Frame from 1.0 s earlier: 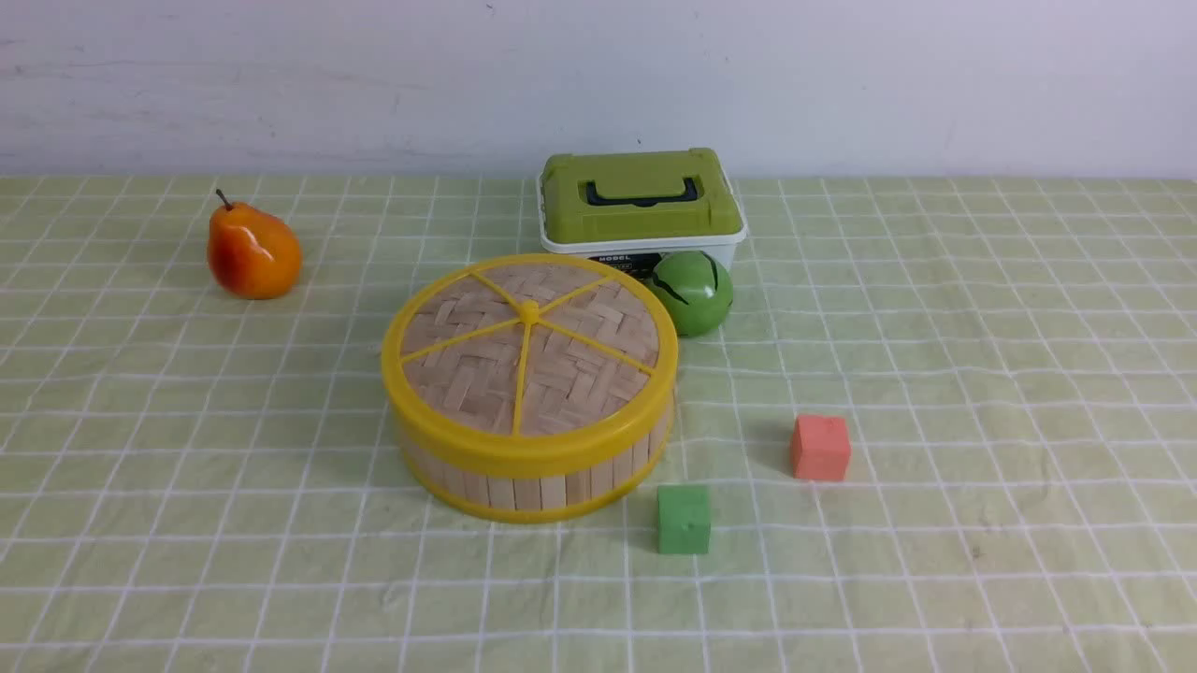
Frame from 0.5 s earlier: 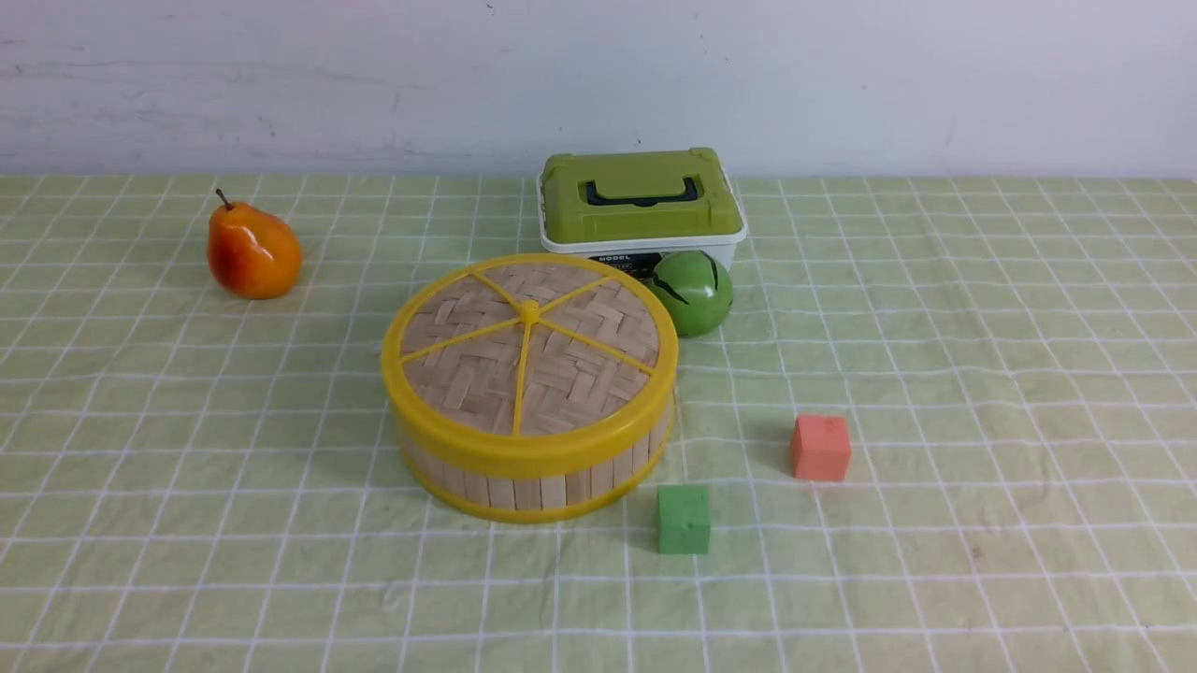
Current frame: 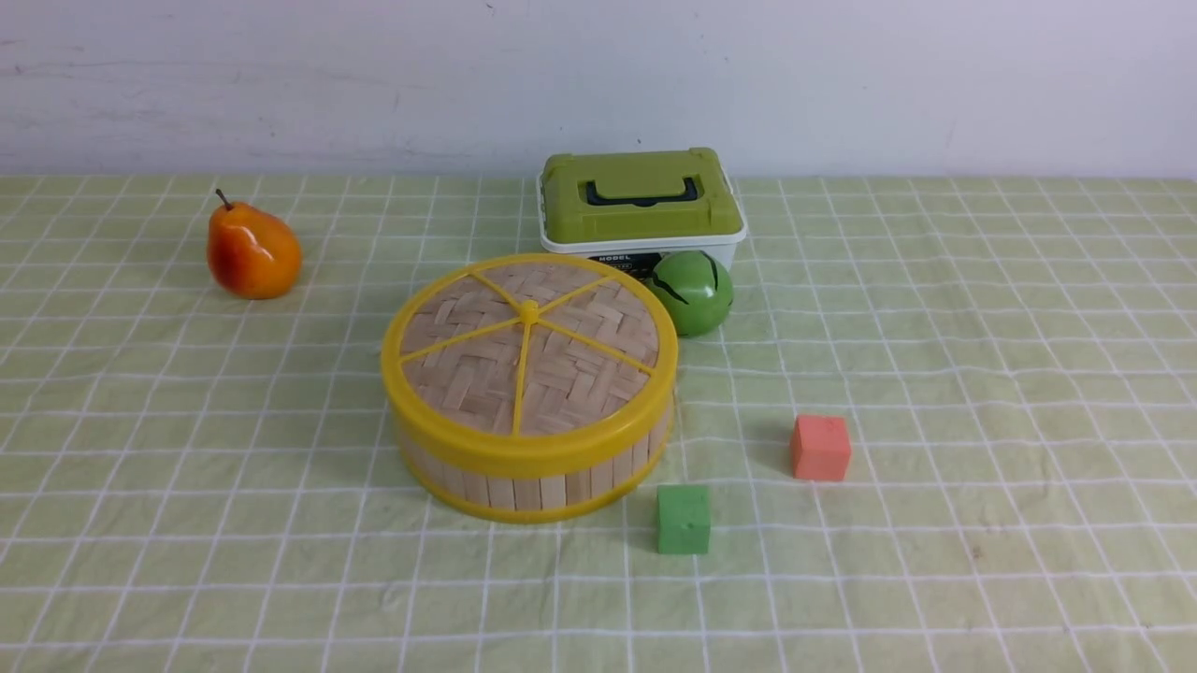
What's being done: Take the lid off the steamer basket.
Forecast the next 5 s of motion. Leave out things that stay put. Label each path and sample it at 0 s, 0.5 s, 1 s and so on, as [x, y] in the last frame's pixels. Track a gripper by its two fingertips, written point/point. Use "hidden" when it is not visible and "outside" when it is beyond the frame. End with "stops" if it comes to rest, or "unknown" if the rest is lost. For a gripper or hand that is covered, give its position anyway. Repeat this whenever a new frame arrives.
yellow-rimmed woven steamer lid: [529, 359] [529, 359] [529, 359] [529, 359] [529, 359] [529, 359] [529, 359] [529, 359] [529, 359] [417, 366] [305, 374]
robot's left gripper: outside outside outside outside outside [336, 246]/[336, 246] [488, 251]/[489, 251] [507, 283]/[550, 293] [510, 311]/[544, 321] [519, 313]/[534, 317] [408, 82]/[427, 88]

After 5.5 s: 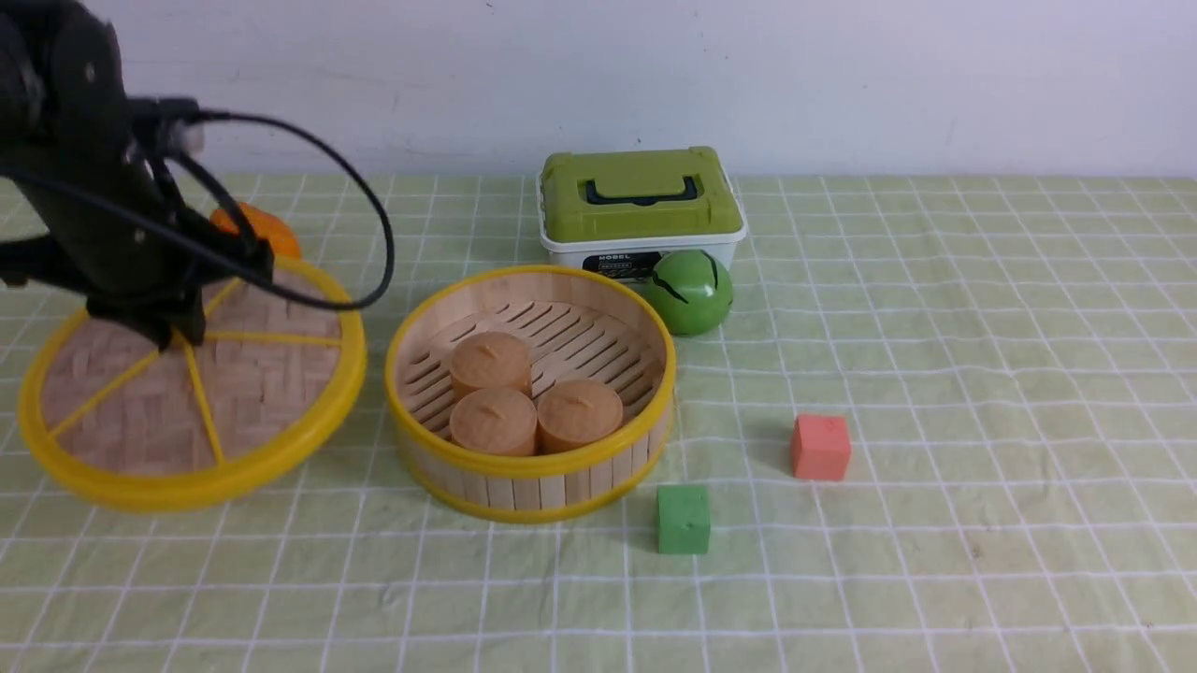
yellow-rimmed woven steamer lid: [193, 381] [208, 401] [224, 421] [239, 441] stops
robot's left gripper: [178, 338]/[197, 337] [215, 394]/[253, 390] [109, 52]/[110, 52] [49, 265]/[49, 265] [129, 578]/[129, 578] outside outside outside stops

